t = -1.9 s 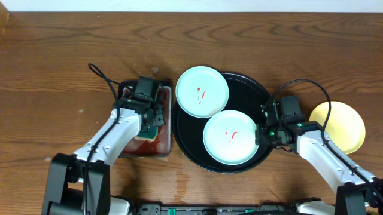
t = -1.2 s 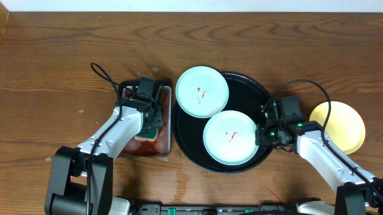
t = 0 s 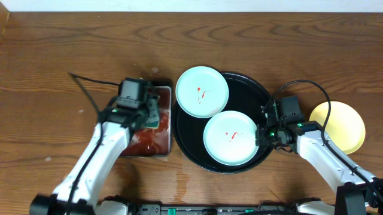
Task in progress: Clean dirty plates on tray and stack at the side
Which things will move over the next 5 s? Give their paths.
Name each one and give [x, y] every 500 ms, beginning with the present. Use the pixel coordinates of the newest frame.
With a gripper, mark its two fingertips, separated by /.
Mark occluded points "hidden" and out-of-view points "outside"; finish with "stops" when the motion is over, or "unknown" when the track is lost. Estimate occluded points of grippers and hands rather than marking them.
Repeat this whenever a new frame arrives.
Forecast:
green and yellow sponge: [149, 115] [144, 105] [144, 101] [143, 98] [144, 96] [144, 96] [144, 96] [144, 96] [144, 96] [144, 102] [141, 114]
robot's left gripper: [152, 105]/[154, 105] [147, 99]/[148, 99] [142, 95]/[143, 95] [142, 93]/[143, 93] [143, 90]/[144, 90] [143, 90]/[144, 90] [143, 90]/[144, 90] [143, 90]/[144, 90] [143, 90]/[144, 90] [147, 97]/[148, 97] [145, 105]/[146, 105]

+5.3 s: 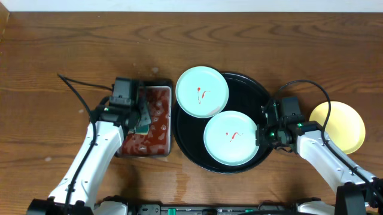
green and yellow sponge: [139, 119] [188, 112] [228, 124] [228, 132] [228, 126] [236, 120] [234, 130] [237, 128] [240, 126] [236, 129] [238, 124]
robot's left gripper: [142, 111]/[143, 110] [196, 105]/[198, 105] [245, 123]/[246, 123] [232, 130]/[233, 130] [232, 119]/[233, 119] [249, 124]/[250, 125] [230, 128]/[231, 129] [239, 119]/[240, 120] [247, 121]/[249, 121] [235, 128]/[236, 128] [235, 116]/[236, 116]

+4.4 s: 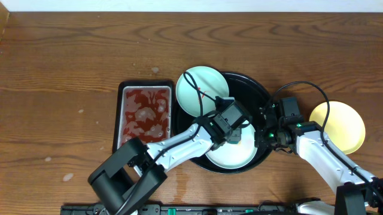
green and yellow sponge: [235, 130] [238, 125] [240, 120] [237, 127] [222, 130] [221, 136] [215, 132] [209, 124] [181, 121] [149, 120] [142, 121]
robot's left gripper: [236, 127]/[237, 127] [233, 117]/[235, 118] [248, 118]/[249, 118] [241, 127]/[242, 127] [223, 124]/[224, 124] [224, 133]/[225, 133] [248, 147]/[249, 147] [222, 124]/[223, 124] [190, 116]/[191, 117] [146, 113]/[147, 113] [137, 115]/[138, 115]
robot's right gripper: [257, 138]/[257, 138] [257, 138]/[257, 138] [257, 138]/[257, 138] [257, 139]/[257, 139] [257, 139]/[257, 139] [257, 139]/[257, 139] [257, 138]/[257, 138] [257, 138]/[257, 138] [256, 141]/[260, 142] [253, 142]/[253, 142] [248, 139]/[248, 139]

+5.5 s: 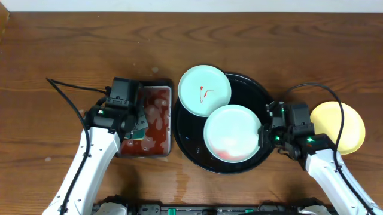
green and yellow sponge: [135, 122] [138, 123] [140, 127] [142, 127] [144, 128] [145, 128] [145, 127] [145, 125] [145, 124] [145, 124] [144, 127]
mint green plate: [232, 134] [253, 116] [256, 112] [242, 106] [236, 104] stops
robot's left gripper: [137, 115]/[138, 115] [138, 115]/[139, 115] [141, 119]/[142, 119] [143, 119]/[144, 119] [146, 120]/[148, 119] [139, 120]/[155, 117] [147, 119]/[150, 118] [140, 116]/[155, 113] [138, 125]/[153, 122] [144, 125]/[151, 124] [146, 126]/[147, 126]
robot's right gripper: [259, 132]/[259, 132] [281, 114]/[281, 114] [284, 107]/[284, 107] [265, 97]/[265, 97] [252, 91]/[252, 91] stops

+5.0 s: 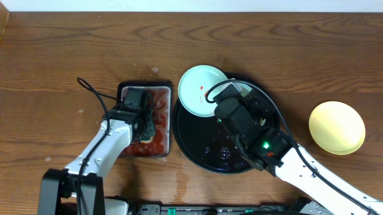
green and yellow sponge: [144, 127] [145, 127] [146, 126] [150, 123] stops
mint green plate: [236, 104] [236, 104] [236, 104] [236, 104] [238, 104] [244, 102] [267, 103] [299, 109] [330, 121] [338, 128] [337, 127]
robot's left gripper: [146, 126]/[147, 126] [140, 116]/[154, 114] [141, 113]/[152, 112] [153, 110]/[154, 109] [148, 113]/[159, 112] [149, 116]/[159, 115] [152, 120]/[160, 119] [155, 120]/[158, 119] stops
robot's right gripper: [254, 91]/[254, 91] [255, 91]/[255, 91] [255, 91]/[255, 91] [256, 93]/[256, 93] [256, 93]/[256, 93] [269, 97]/[269, 97] [293, 105]/[293, 105] [326, 124]/[326, 124] [349, 149]/[349, 149] [351, 147]/[353, 159] [345, 133]/[349, 149]

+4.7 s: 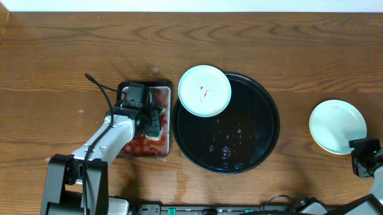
mint green plate: [205, 91] [205, 91] [205, 91] [205, 91] [205, 91] [205, 91] [212, 107] [217, 118] stops
robot's right gripper: [351, 142]/[354, 158] [326, 117]/[333, 130] [268, 91]/[283, 92] [239, 77]/[256, 74] [226, 88]/[235, 87] [229, 89]/[230, 89] [236, 106]/[236, 106] [238, 113]/[250, 113] [239, 101]/[249, 100] [241, 111]/[243, 110] [241, 112]/[241, 112]

